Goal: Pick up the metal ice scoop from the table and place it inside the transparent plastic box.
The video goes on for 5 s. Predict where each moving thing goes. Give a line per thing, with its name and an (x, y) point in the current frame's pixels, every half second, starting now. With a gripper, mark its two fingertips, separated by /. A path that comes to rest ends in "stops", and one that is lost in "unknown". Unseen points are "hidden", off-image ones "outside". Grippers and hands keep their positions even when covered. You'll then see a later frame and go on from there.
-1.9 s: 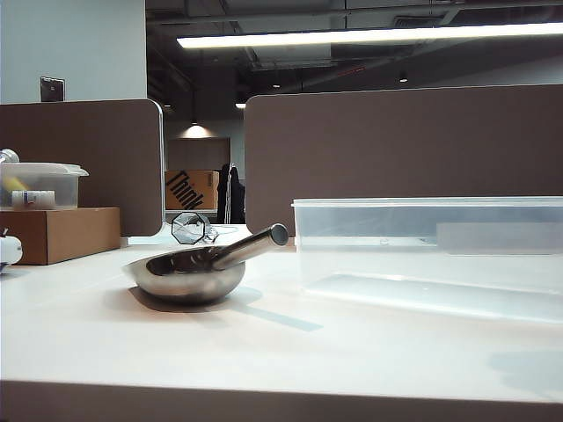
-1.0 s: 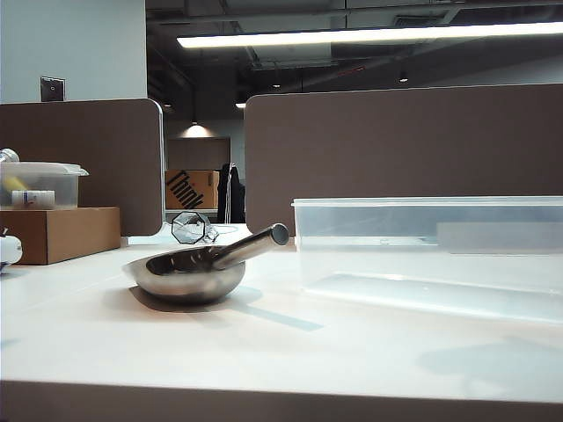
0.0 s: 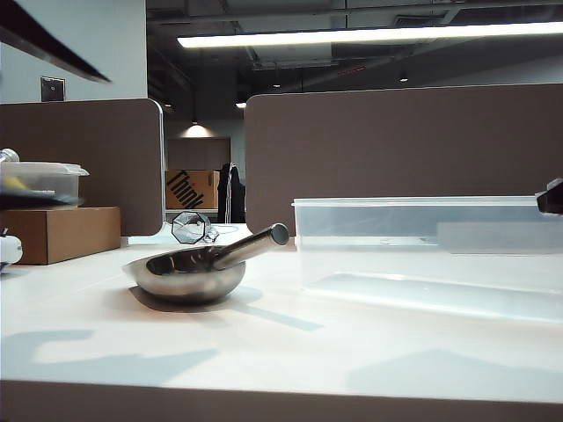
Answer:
metal ice scoop: (198, 268) (199, 268) (199, 268) (200, 267) (199, 267) (197, 267) (239, 266) (246, 252) (262, 148) (303, 107) (352, 79)
robot's left gripper: (66, 195)/(102, 73) (206, 240)/(230, 137) (257, 251)/(278, 158) (228, 290)/(259, 204) (256, 282)/(276, 219) (254, 273)/(268, 235) (253, 275)/(260, 256) (252, 261)/(257, 247) (232, 164)/(234, 150) (271, 111)/(272, 97) (319, 94)/(319, 80)
robot's right gripper: (538, 207)/(538, 207) (539, 207)/(539, 207) (539, 207)/(539, 207) (539, 207)/(539, 207) (539, 207)/(539, 207) (539, 207)/(539, 207) (540, 200)/(540, 200) (540, 200)/(540, 200) (545, 171)/(545, 171) outside outside

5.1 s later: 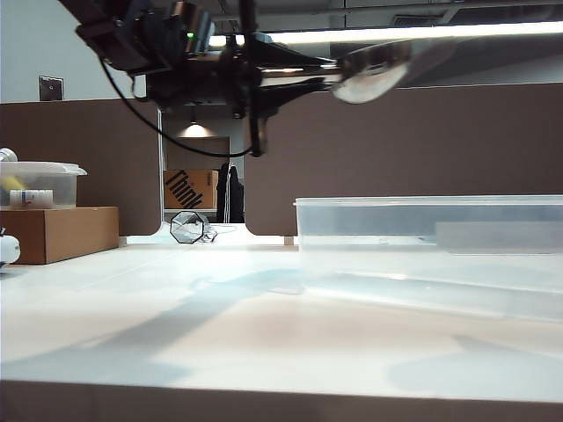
metal ice scoop: (366, 71) (402, 117) (424, 128) (416, 129) (417, 104) (418, 119) (388, 167) (400, 140) (427, 136) (424, 154) (398, 193)
transparent plastic box: (439, 254) (439, 254) (439, 254) (440, 254) (443, 254) (443, 253) (436, 242) (437, 255) (438, 254) (437, 254) (433, 254)
robot's left gripper: (334, 83)/(334, 68) (372, 130)/(375, 117) (402, 133)/(405, 119) (390, 146)/(393, 131) (384, 99)/(386, 83) (367, 113)/(370, 97) (339, 144)/(347, 131) (358, 97)/(364, 86) (392, 69)/(397, 60) (395, 73)/(403, 59) (400, 88)/(408, 72)

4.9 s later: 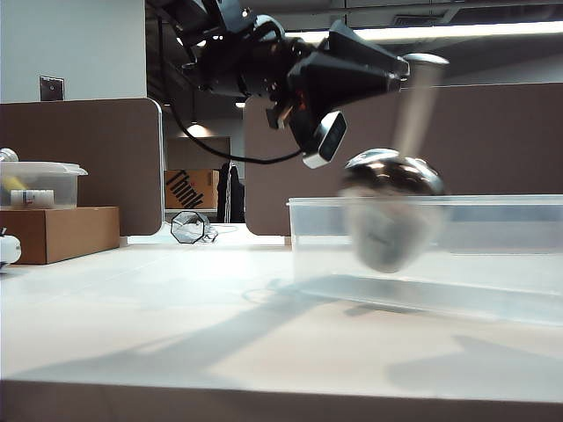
metal ice scoop: (397, 187) (409, 239) (413, 257) stops
robot's left gripper: (399, 84)/(407, 68) (403, 73)/(409, 56) outside outside outside outside outside outside outside outside outside

